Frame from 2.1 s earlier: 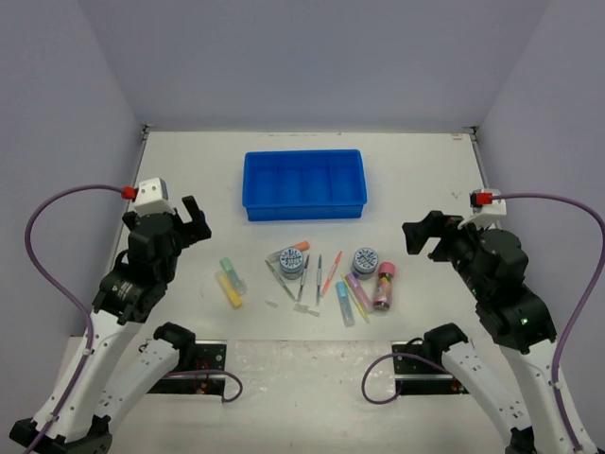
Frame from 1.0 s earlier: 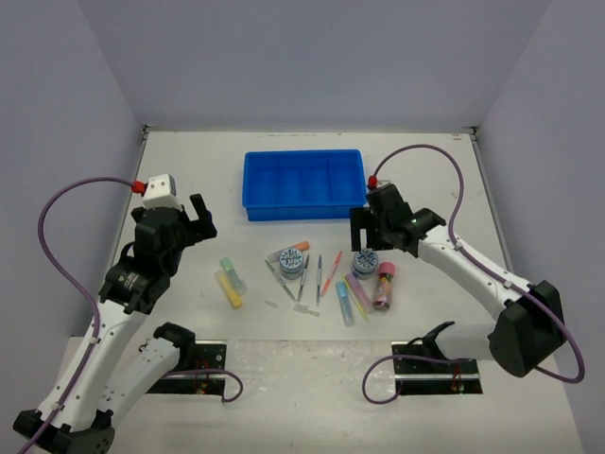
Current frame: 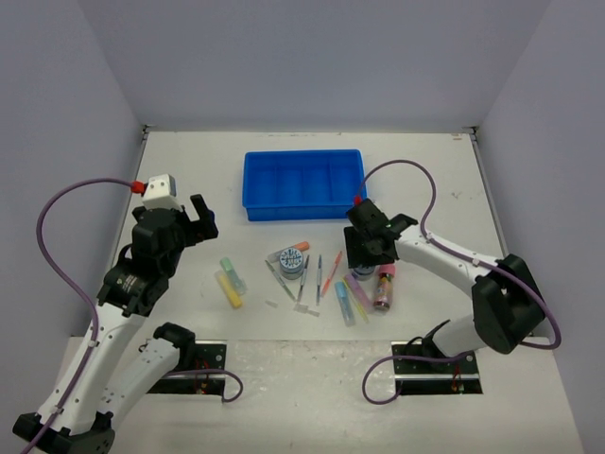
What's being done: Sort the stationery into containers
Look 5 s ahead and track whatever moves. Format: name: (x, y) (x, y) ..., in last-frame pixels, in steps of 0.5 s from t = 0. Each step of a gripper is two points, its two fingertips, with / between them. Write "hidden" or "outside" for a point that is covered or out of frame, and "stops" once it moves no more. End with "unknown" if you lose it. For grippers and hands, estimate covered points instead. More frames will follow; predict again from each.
round blue patterned jar: (364, 264) (350, 201) (351, 191) (352, 182) (353, 173) (353, 174) hidden (353, 174) stops
round blue patterned jar: (291, 263) (291, 263) (291, 263) (291, 263) (291, 263) (291, 263) (291, 263) (291, 263) (290, 264) (315, 231) (345, 190)
robot's right gripper: (354, 265)/(376, 262) (342, 195)/(367, 193) (345, 155)/(367, 154) (342, 166)/(363, 165) (345, 171)/(365, 171) (341, 147)/(373, 148) (283, 231)/(313, 216) (279, 264)/(307, 248) (281, 266)/(301, 256) (284, 234)/(306, 225) (348, 165)/(372, 164)

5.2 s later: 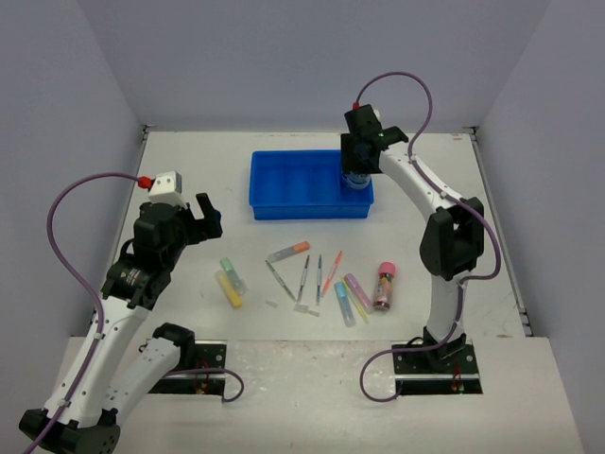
round blue patterned jar: (357, 173) (357, 185) (356, 191) stops
thin orange pen: (332, 273) (332, 273) (332, 273) (332, 273) (332, 273) (332, 271) (333, 265) (334, 260) (353, 246) (373, 234) (377, 236)
robot's left gripper: (183, 218)/(218, 213) (183, 218)/(219, 213) (184, 218)/(219, 213) (182, 219)/(217, 213) (180, 219)/(216, 213) (179, 219)/(214, 212) (179, 219)/(215, 212) (183, 220)/(218, 213) (241, 245)/(274, 238) (256, 281)/(280, 270) (245, 271)/(256, 265)
robot's right gripper: (349, 172)/(372, 171) (349, 182)/(370, 180) (344, 180)/(376, 178) (326, 231)/(346, 227) (330, 255)/(337, 255) (331, 264)/(337, 264) (331, 267)/(335, 267) (333, 262)/(336, 263) (354, 227)/(358, 227) (377, 225)/(380, 225) (378, 228)/(381, 228)

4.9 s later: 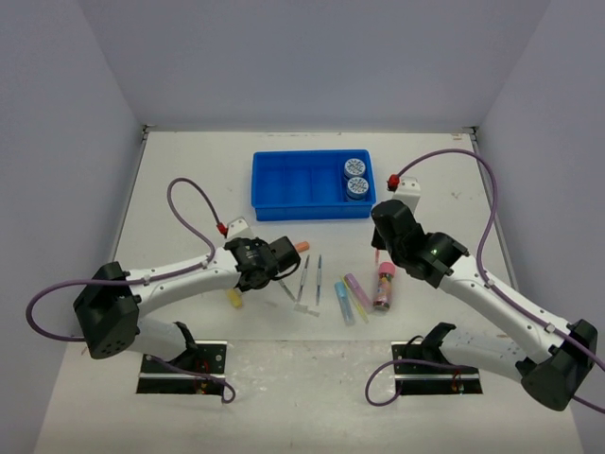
robot's left gripper: (252, 276)/(263, 270) (240, 269)/(249, 265) (239, 278)/(245, 275) (238, 283)/(243, 281) (252, 276)/(252, 276) (268, 286)/(272, 287) (257, 281)/(273, 286) (256, 282)/(288, 274) (279, 282)/(285, 278) (273, 289)/(278, 285) (267, 293)/(273, 289)
robot's right gripper: (378, 228)/(382, 228) (374, 227)/(377, 227) (373, 226)/(376, 226) (372, 226)/(375, 226) (372, 226)/(375, 226) (372, 226)/(375, 226) (371, 225)/(374, 225) stops

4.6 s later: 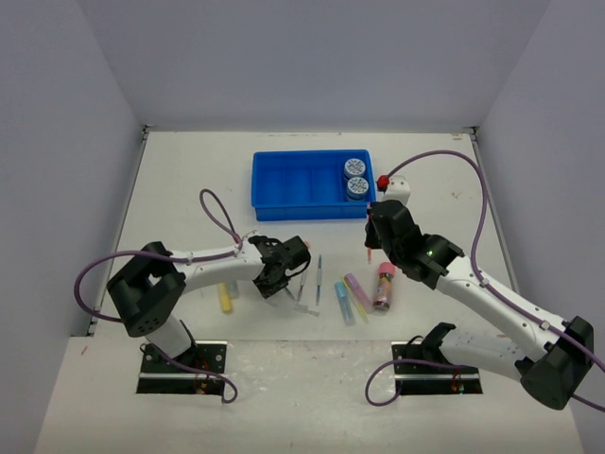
thin orange pen: (369, 234) (368, 234) (367, 234) (367, 235) (367, 235) (362, 236) (340, 245) (318, 254) (305, 257) (307, 252) (308, 248)
clear pen cap: hidden hidden (248, 265) (248, 265) (248, 265) (251, 261) (269, 240) (286, 220) (297, 208) stops
robot's left gripper: (270, 291)/(275, 288) (266, 293)/(273, 288) (238, 253)/(259, 242) (238, 253)/(244, 249) (242, 260)/(247, 256) (244, 266)/(248, 263) (248, 260)/(248, 260) (287, 193)/(287, 193) (298, 205)/(298, 205) stops
robot's right gripper: (368, 226)/(371, 226) (366, 227)/(370, 227) (366, 227)/(369, 227) (366, 226)/(369, 226) (365, 227)/(369, 227) (365, 227)/(369, 227) (359, 231)/(362, 230) (305, 258)/(306, 256) (303, 250)/(303, 249) (304, 246)/(305, 245) (307, 244)/(308, 243)

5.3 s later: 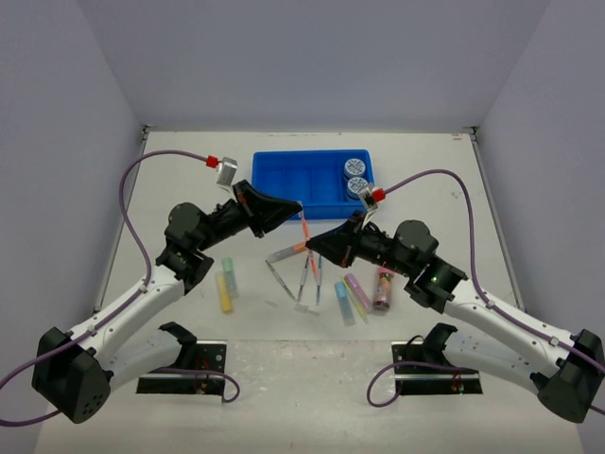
thin orange pen: (308, 246) (307, 241) (302, 235) (300, 228) (298, 227) (298, 225) (299, 225) (299, 222) (292, 207) (288, 206) (304, 195)
clear pen cap: (301, 209) (301, 210) (300, 206) (297, 199) (296, 198) (295, 197) (295, 196) (295, 193) (290, 179) (286, 177) (305, 169)
robot's left gripper: (300, 206)/(300, 206) (301, 207)/(301, 207) (300, 205)/(300, 205) (300, 206)/(303, 208) (302, 207)/(302, 207) (296, 199)/(304, 209) (291, 180)/(298, 187) (301, 189)/(301, 190) (296, 175)/(297, 175) (290, 174)/(290, 174) (246, 164)/(279, 166)
robot's right gripper: (307, 242)/(308, 240) (306, 236)/(307, 235) (301, 228)/(302, 227) (299, 224)/(300, 222) (292, 224)/(295, 220) (286, 229)/(287, 227) (287, 229)/(288, 227) (287, 228)/(288, 226) (282, 209)/(283, 207) (279, 209)/(280, 208) (293, 202)/(294, 201)

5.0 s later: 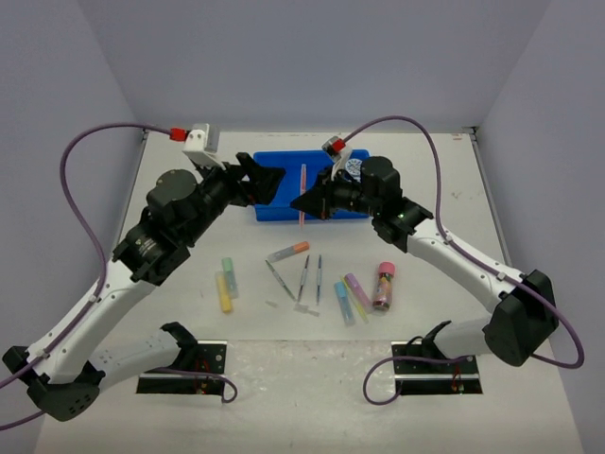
thin orange pen: (302, 197) (323, 174) (332, 176) (330, 179) (321, 183) (315, 186) stops
clear pen cap: (303, 171) (323, 146) hidden hidden hidden (314, 175) stops
thin blue pen: (319, 279) (319, 279) (319, 279) (319, 279) (319, 279) (319, 279) (320, 278) (328, 273) (348, 235) stops
robot's left gripper: (250, 167)/(283, 170) (221, 202)/(257, 201) (199, 227)/(235, 225) (196, 229)/(232, 226) (193, 230)/(229, 226) (191, 231)/(228, 226) (192, 232)/(229, 227) (208, 253)/(241, 239) (244, 308)/(271, 292) (263, 301)/(273, 295) (269, 306)/(275, 302)
robot's right gripper: (292, 203)/(294, 202) (330, 155)/(332, 155) (333, 174)/(335, 173) (329, 175)/(339, 175) (316, 209)/(330, 207) (317, 266)/(325, 265) (319, 275)/(324, 274) (326, 270)/(327, 270) (351, 227)/(352, 228) stops

